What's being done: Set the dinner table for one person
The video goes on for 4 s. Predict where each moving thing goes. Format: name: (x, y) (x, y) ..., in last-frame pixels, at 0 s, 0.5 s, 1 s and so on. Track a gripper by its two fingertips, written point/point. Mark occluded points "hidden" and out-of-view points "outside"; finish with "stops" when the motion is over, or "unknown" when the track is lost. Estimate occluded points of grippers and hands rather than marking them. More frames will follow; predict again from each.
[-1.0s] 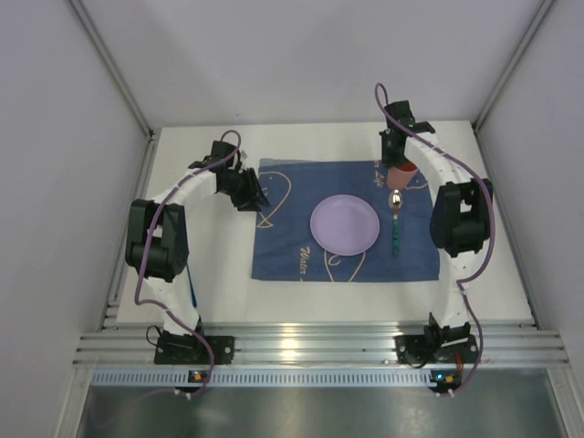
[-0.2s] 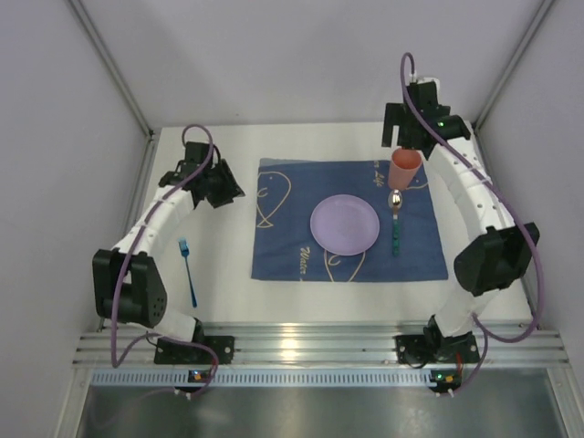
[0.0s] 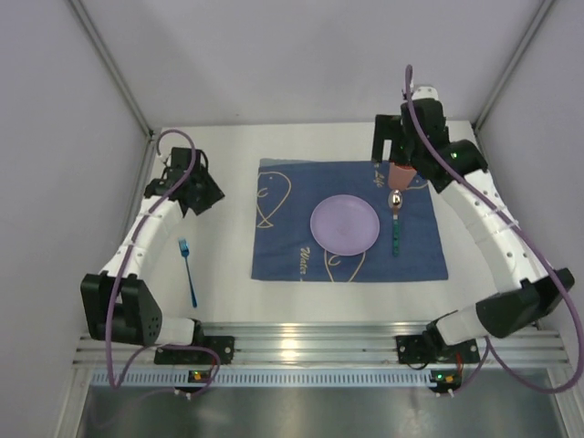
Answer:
blue fork: (188, 272) (188, 272) (189, 273) (189, 273) (191, 274) (197, 270) (232, 233) (283, 210) (285, 224)
robot's left gripper: (210, 205)/(220, 198) (182, 240)/(196, 227) (181, 253)/(195, 244) (180, 262)/(193, 254) (189, 266)/(196, 262) (195, 261)/(195, 261) (213, 201)/(213, 201) (285, 201)/(285, 201) (280, 215)/(289, 215)
robot's right gripper: (380, 150)/(418, 151) (382, 202)/(419, 202) (374, 204)/(410, 203) (370, 205)/(406, 203) (372, 205)/(408, 202) (373, 205)/(409, 203) (372, 200)/(408, 198) (370, 192)/(406, 188) (370, 194)/(406, 190)

